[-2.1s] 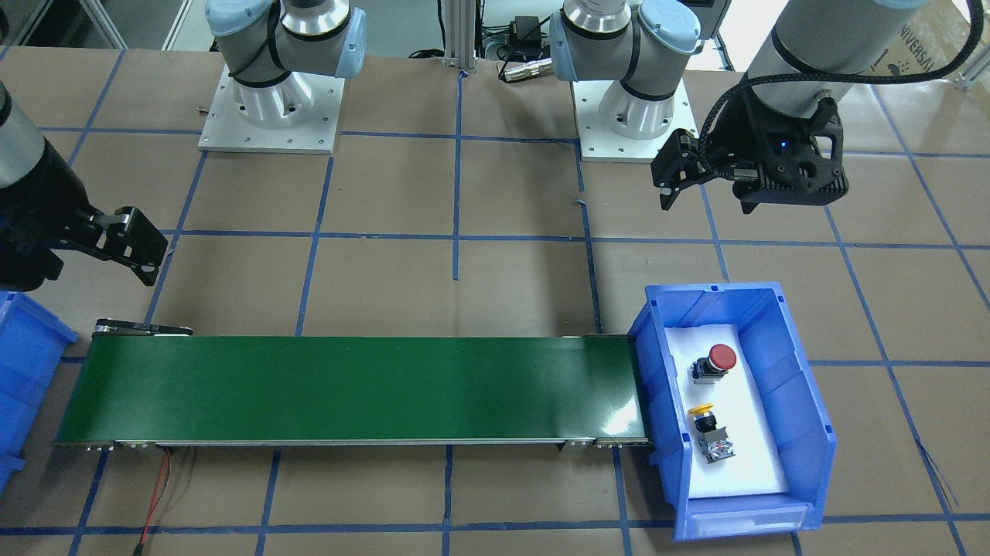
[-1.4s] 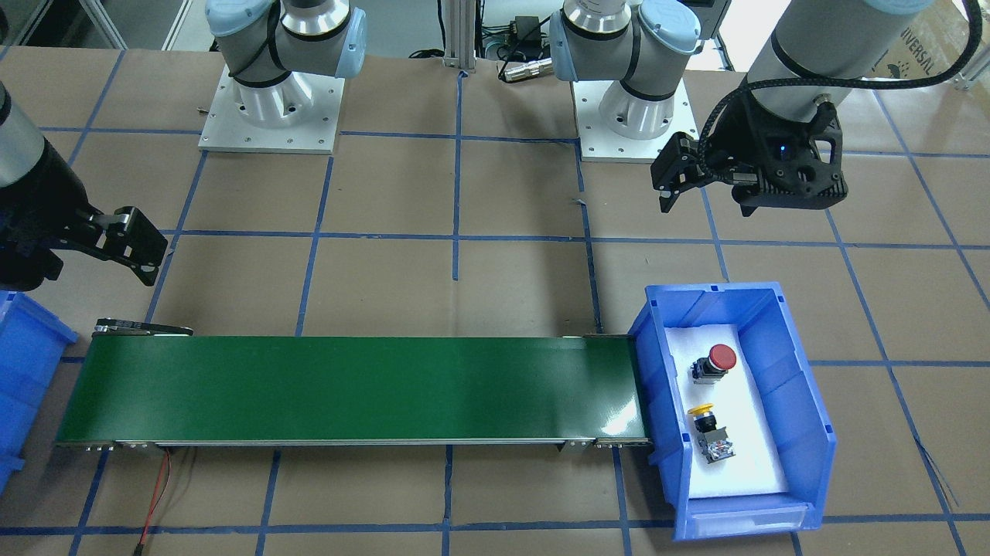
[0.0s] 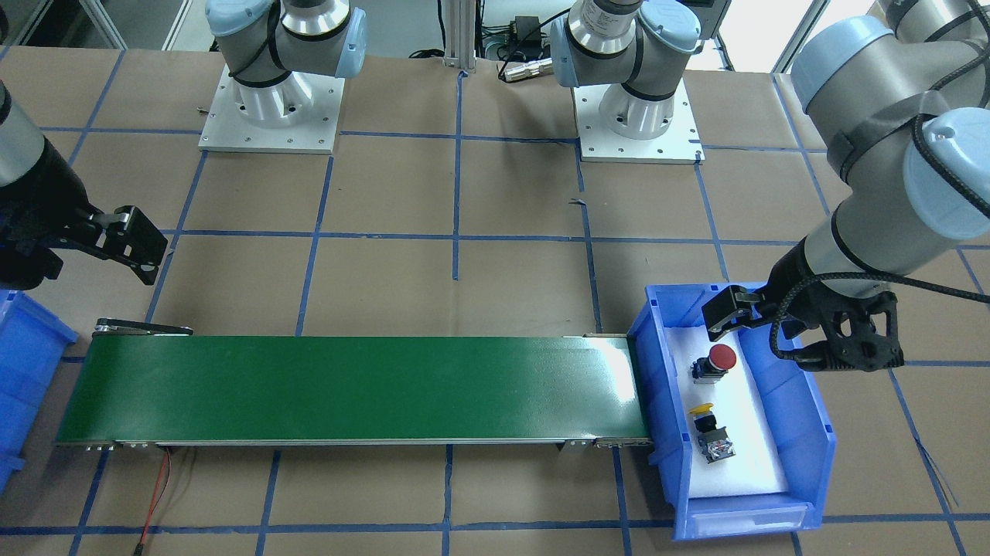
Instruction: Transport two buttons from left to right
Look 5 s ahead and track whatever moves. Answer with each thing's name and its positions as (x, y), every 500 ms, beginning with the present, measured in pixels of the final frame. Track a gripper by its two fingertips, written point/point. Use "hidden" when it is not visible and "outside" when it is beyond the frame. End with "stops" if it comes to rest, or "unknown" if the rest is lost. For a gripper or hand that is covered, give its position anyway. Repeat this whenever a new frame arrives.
red push button: (715, 363) (715, 363) (715, 363) (715, 363) (716, 363) (722, 360) (728, 358) (689, 361) (629, 367) (597, 371) hidden
robot's left gripper: (782, 332)/(713, 334) (787, 355)/(724, 359) (764, 355)/(705, 359) (756, 358)/(699, 362) (751, 361)/(699, 365) (725, 362)/(703, 363) (738, 355)/(715, 356) (721, 332)/(694, 333) (630, 342)/(604, 341) (592, 383)/(566, 383) (585, 384)/(559, 384)

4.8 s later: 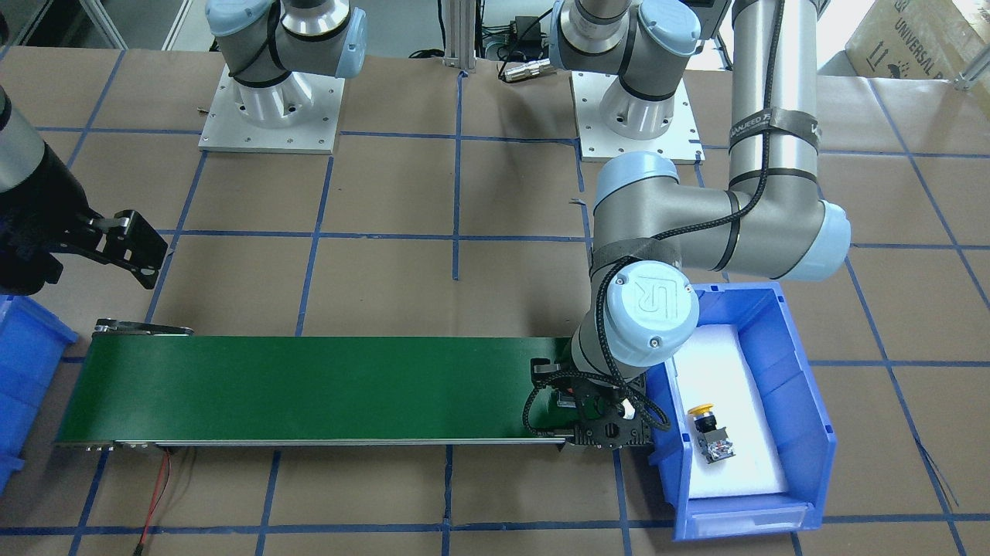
red push button: hidden hidden (563, 386) (553, 386) (544, 386) (535, 386) (526, 386) (516, 386) (507, 385) (497, 385) (488, 385)
robot's left gripper: (586, 384)/(560, 385) (600, 381)/(546, 383) (646, 375)/(575, 376) (753, 370)/(680, 366) (794, 385)/(722, 376) (785, 389)/(719, 380) (771, 391)/(710, 384) (791, 383)/(729, 387) (766, 391)/(707, 399) (758, 400)/(701, 409) (751, 407)/(698, 421)
robot's right gripper: (150, 284)/(61, 278) (148, 285)/(58, 280) (147, 285)/(57, 280) (127, 283)/(36, 285) (117, 280)/(24, 303) (133, 286)/(46, 321) (128, 293)/(40, 334) (127, 290)/(61, 351) (98, 312)/(50, 380) (65, 317)/(14, 383) (57, 330)/outside

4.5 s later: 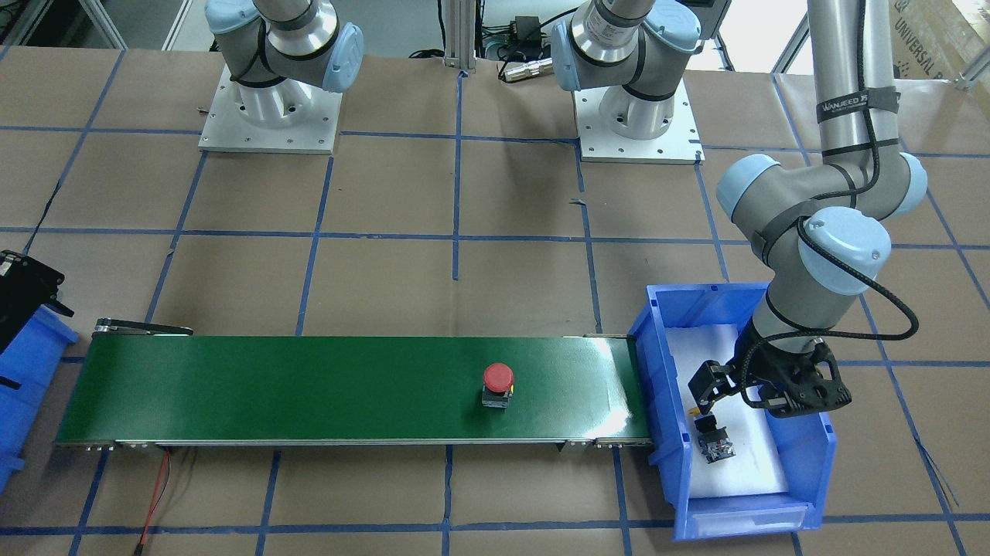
red push button: (497, 385) (488, 385) (479, 385) (470, 385) (460, 385) (450, 385) (440, 385) (431, 385) (423, 385) (415, 385) (405, 385)
yellow push button: (710, 434) (710, 434) (710, 434) (712, 433) (715, 432) (721, 430) (733, 426) (741, 412) (746, 384) (718, 358) (654, 334)
robot's left gripper: (758, 400)/(702, 409) (750, 407)/(698, 422) (736, 423)/(687, 436) (732, 424)/(694, 434) (726, 422)/(702, 429) (724, 408)/(700, 415) (724, 411)/(707, 416) (743, 400)/(726, 406) (752, 361)/(735, 368) (702, 304)/(686, 313) (618, 282)/(604, 294)
robot's right gripper: (64, 318)/(14, 384) (56, 331)/outside (56, 343)/outside (67, 351)/outside (128, 356)/(42, 372) (166, 347)/(87, 346) (154, 343)/(73, 339) (157, 362)/(80, 351) (159, 330)/(80, 320) (179, 309)/(100, 301) (187, 315)/(107, 309)

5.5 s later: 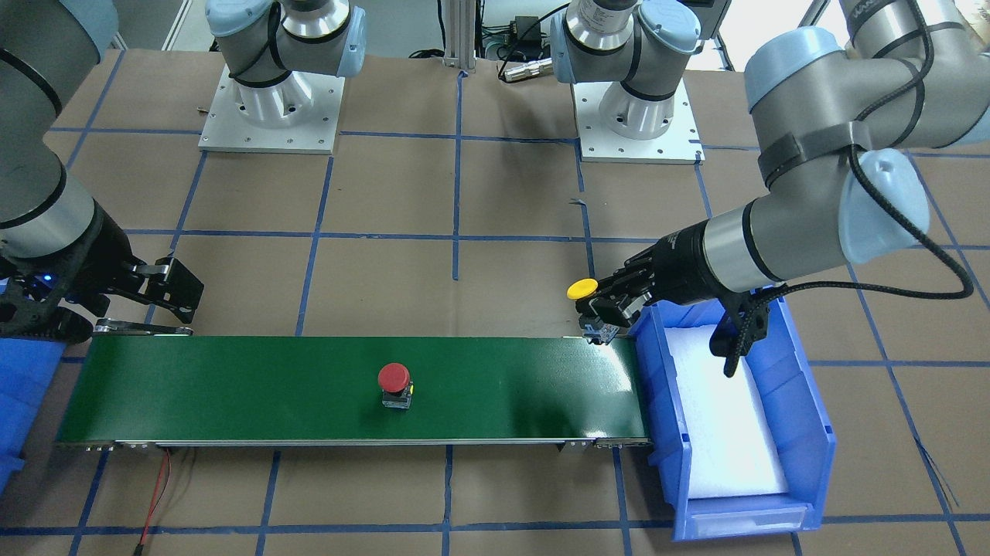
red push button: (396, 386) (383, 386) (371, 386) (362, 386) (353, 386) (343, 386) (333, 386) (323, 386) (312, 386) (302, 386) (291, 386)
yellow push button: (591, 310) (571, 333) (560, 346) (564, 343) (552, 363) (539, 383) (524, 384) (509, 385) (498, 385) (496, 380) (494, 376)
robot's left gripper: (583, 300)/(573, 315) (568, 318)/(558, 334) (555, 330)/(545, 346) (565, 327)/(553, 341) (555, 337)/(543, 353) (540, 369)/(530, 386) (519, 370)/(509, 389) (509, 375)/(500, 394) (499, 372)/(489, 391) (497, 367)/(487, 386) (495, 362)/(485, 380)
robot's right gripper: (188, 318)/(109, 312) (185, 331)/(105, 326) (179, 341)/(98, 336) stops

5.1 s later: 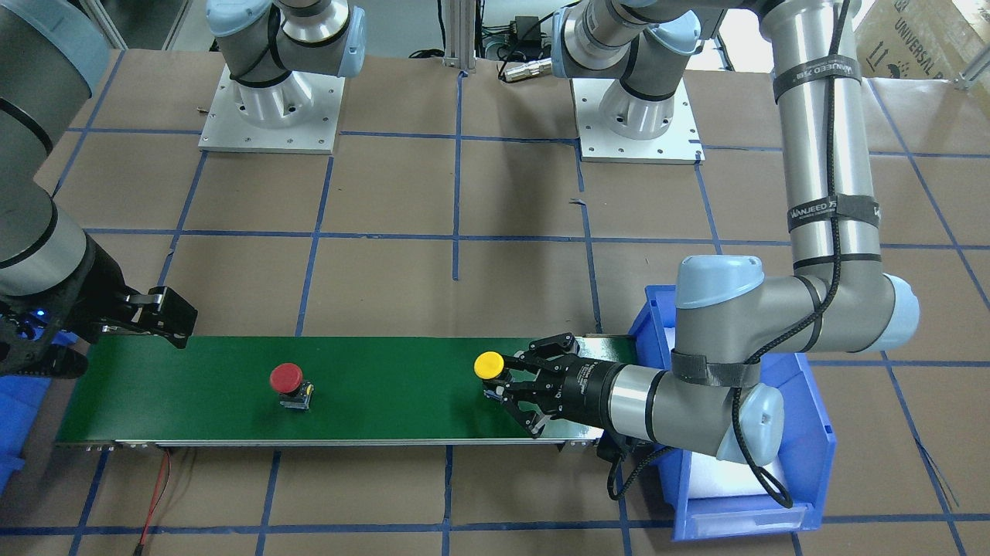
red push button: (289, 386) (279, 386) (269, 386) (258, 386) (246, 387) (233, 388) (220, 389) hidden hidden hidden hidden
yellow push button: (493, 375) (485, 368) (477, 360) (468, 357) (458, 357) (449, 357) (440, 357) (429, 357) (419, 357) (408, 357) (398, 357)
robot's left gripper: (495, 361)/(485, 380) (500, 349)/(479, 387) (500, 346)/(478, 385) (503, 341)/(479, 385) (581, 318)/(549, 371) (672, 274)/(630, 319) (719, 221)/(664, 250) (756, 216)/(681, 221) (768, 211)/(687, 211) (755, 224)/(676, 225) (719, 197)/(642, 192)
robot's right gripper: (182, 342)/(101, 337) (186, 348)/(105, 343) (233, 352)/(157, 351) (263, 365)/(193, 365) (271, 380)/(203, 381) (264, 386)/(211, 387) (222, 390)/(190, 391) (26, 366)/outside outside outside outside

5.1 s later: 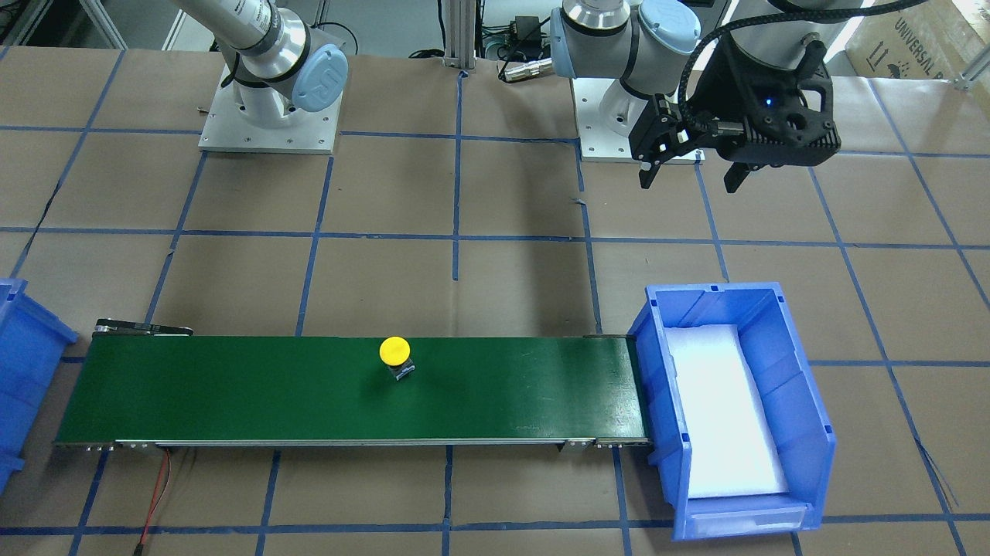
yellow push button: (396, 357) (386, 357) (377, 357) (367, 357) (356, 357) (345, 357) (335, 357) (324, 357) (315, 357) (307, 357) (298, 357)
robot's left gripper: (723, 191)/(645, 187) (738, 191)/(659, 190) (735, 181)/(658, 183) (742, 184)/(664, 187) stops
robot's right gripper: outside outside outside outside outside (129, 305)/(112, 379) (224, 278)/(213, 340) (246, 281)/(231, 340) (225, 299)/(214, 359) (219, 307)/(207, 369) (257, 312)/(250, 372)

